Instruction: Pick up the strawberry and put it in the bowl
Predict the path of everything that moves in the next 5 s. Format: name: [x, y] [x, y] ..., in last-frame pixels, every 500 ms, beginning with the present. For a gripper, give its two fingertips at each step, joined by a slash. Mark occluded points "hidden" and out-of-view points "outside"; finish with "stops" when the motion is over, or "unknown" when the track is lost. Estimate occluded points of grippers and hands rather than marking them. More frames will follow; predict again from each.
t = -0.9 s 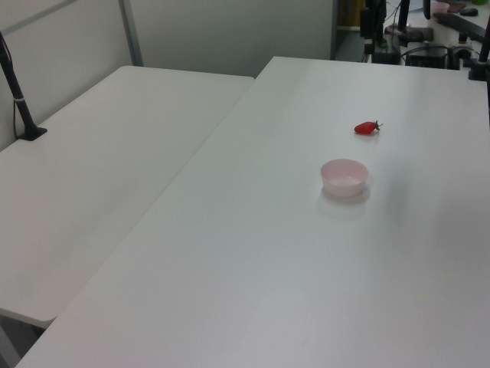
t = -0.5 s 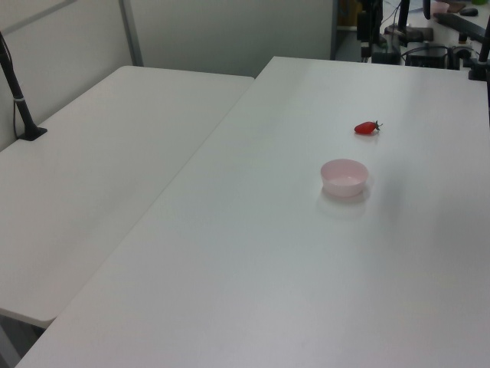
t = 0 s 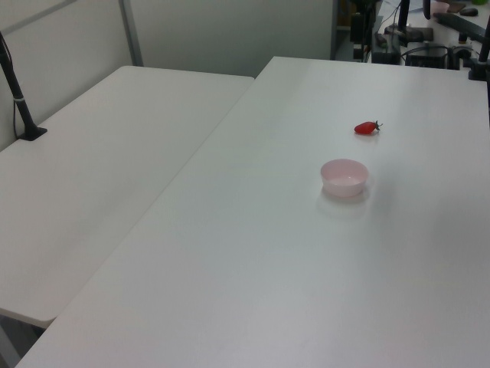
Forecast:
red strawberry: [367, 128] [367, 128] [367, 128] [367, 128] [367, 128] [367, 128] [367, 127] [367, 123] [355, 114] [333, 125] [329, 149]
gripper: [367, 46]/[358, 59] [365, 46]/[357, 58] [356, 59]/[346, 72] [376, 78]/[371, 92] [375, 114]/[371, 130] [372, 120]/[368, 135] [366, 124]/[364, 135] [365, 125]/[364, 133] [356, 111]/[354, 118] [327, 118]/[325, 126] [326, 147]/[325, 158]

